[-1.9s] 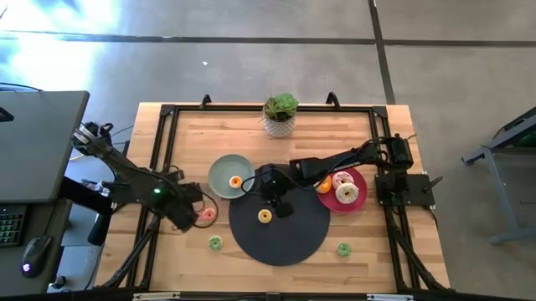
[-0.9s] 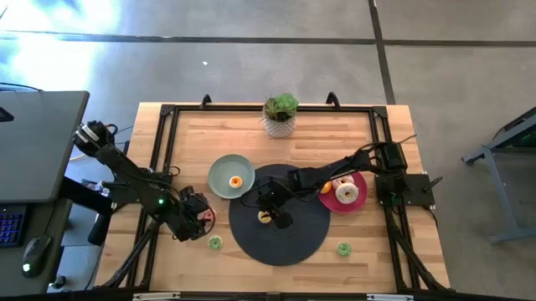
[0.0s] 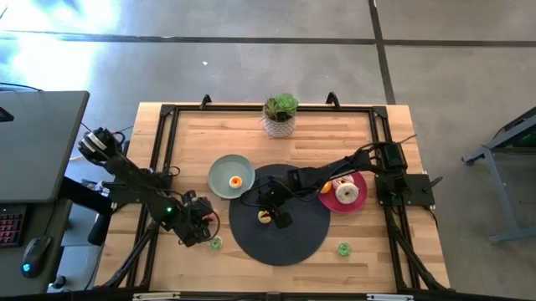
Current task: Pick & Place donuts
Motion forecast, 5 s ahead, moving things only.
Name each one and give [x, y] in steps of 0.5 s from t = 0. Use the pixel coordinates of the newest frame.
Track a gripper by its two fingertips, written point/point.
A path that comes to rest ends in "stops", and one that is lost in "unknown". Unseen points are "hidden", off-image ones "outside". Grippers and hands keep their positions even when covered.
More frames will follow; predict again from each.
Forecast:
small pink donut: [209, 214] hidden hidden [227, 181] hidden hidden hidden hidden [225, 186] stops
small orange donut: [265, 216] [265, 216] [265, 216] [265, 215] [263, 211] [260, 205] hidden [245, 173] stops
robot's left gripper: [210, 212]/[212, 219] [222, 180]/[225, 186] [223, 178]/[227, 188] [227, 174]/[232, 188] [232, 165]/[236, 180] [230, 164]/[235, 179] [229, 155]/[235, 170] [230, 159]/[235, 174] [232, 200]/[231, 215] [218, 228]/[218, 244] [217, 234]/[217, 243]
robot's right gripper: [261, 217]/[256, 208] [261, 217]/[257, 207] [265, 225]/[259, 215] [265, 225]/[258, 213] [266, 219]/[261, 209] [254, 199]/[254, 197] [245, 176]/[245, 175] [245, 180]/[243, 171] [247, 186]/[244, 174] [258, 187]/[255, 176] [259, 191]/[256, 180]

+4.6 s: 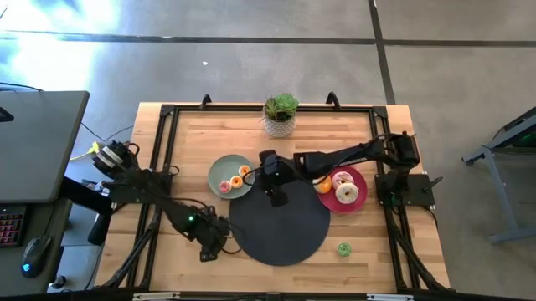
small green donut: [343, 249] [343, 249] [343, 249] [343, 249] hidden hidden hidden hidden hidden hidden [295, 211]
robot's left gripper: [217, 229]/[218, 245] [218, 235]/[217, 241] [224, 193]/[224, 194] [225, 171]/[225, 176] [225, 162]/[226, 172] [246, 155]/[248, 166] [253, 161]/[255, 171] [253, 161]/[255, 171] [253, 161]/[255, 172] [254, 155]/[255, 166] [240, 124]/[243, 137]
robot's right gripper: [258, 189]/[256, 177] [259, 191]/[256, 180] [260, 192]/[257, 180] [263, 193]/[260, 181] [278, 198]/[276, 187] [320, 238]/[314, 227] [344, 243]/[339, 232] [347, 245]/[342, 234] [344, 252]/[340, 241] [339, 244]/[338, 241] [281, 184]/[281, 183]

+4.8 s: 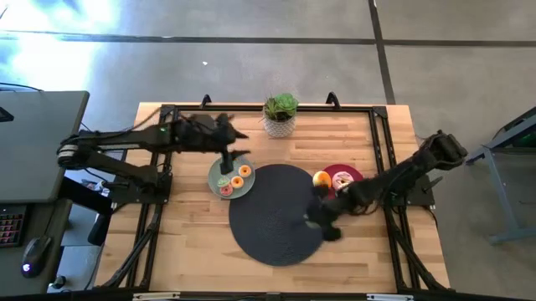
small green donut: [311, 221] [273, 196] [234, 171] stops
robot's left gripper: [249, 138]/[251, 150] [224, 120]/[229, 132] [220, 122]/[225, 134] [215, 128]/[221, 139] [206, 129]/[213, 139] [179, 126]/[185, 135] [192, 141]/[195, 150] [209, 149]/[210, 159] [211, 154]/[212, 164] stops
robot's right gripper: [314, 221]/[314, 220] [255, 170]/[255, 169] [235, 170]/[235, 170] [234, 170]/[234, 165] [239, 167]/[239, 158] [280, 150]/[281, 140] [329, 156]/[329, 146] [342, 162]/[342, 151] [339, 161]/[340, 152] stops

